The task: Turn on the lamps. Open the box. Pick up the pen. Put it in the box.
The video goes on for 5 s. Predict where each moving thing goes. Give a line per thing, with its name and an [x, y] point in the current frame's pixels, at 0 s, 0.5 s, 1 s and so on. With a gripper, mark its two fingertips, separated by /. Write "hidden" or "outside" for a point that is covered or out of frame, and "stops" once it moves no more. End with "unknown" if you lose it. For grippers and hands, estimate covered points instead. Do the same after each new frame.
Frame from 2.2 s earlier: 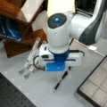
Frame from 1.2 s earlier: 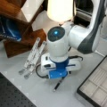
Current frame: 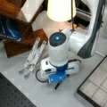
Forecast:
black pen: [61, 81] [61, 81] [61, 81] [61, 81] [62, 82] [63, 82] [63, 81] [64, 78] [64, 70] [70, 67] [77, 66]
gripper: [53, 79]/[68, 76] [54, 81]/[68, 78] [54, 81]/[68, 78] [54, 82]/[68, 79] [60, 82]/[65, 81] [62, 82]/[64, 81] [63, 80]/[64, 79] [64, 76]/[65, 76] [64, 69]/[66, 69] [70, 64]/[72, 65] [77, 64]/[79, 65]

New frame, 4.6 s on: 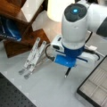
black pen: [71, 66] [78, 67] [84, 68] [89, 70] [98, 74] [102, 79] [104, 83] [104, 86] [105, 89] stops
gripper: [71, 64]/[73, 65] [79, 64]/[81, 65] [85, 66]/[87, 67] [90, 68]/[92, 69] [99, 72]/[101, 73] [104, 76]/[105, 77] [105, 81]/outside [105, 83]/outside [101, 80]/outside [97, 76]/outside [92, 69]/outside

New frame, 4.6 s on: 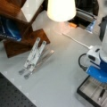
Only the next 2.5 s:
gripper: [96, 75]/outside [90, 67]/[105, 78] [75, 57]/[90, 67] [66, 48]/[79, 57] [61, 40]/[74, 48] [60, 40]/[73, 48]

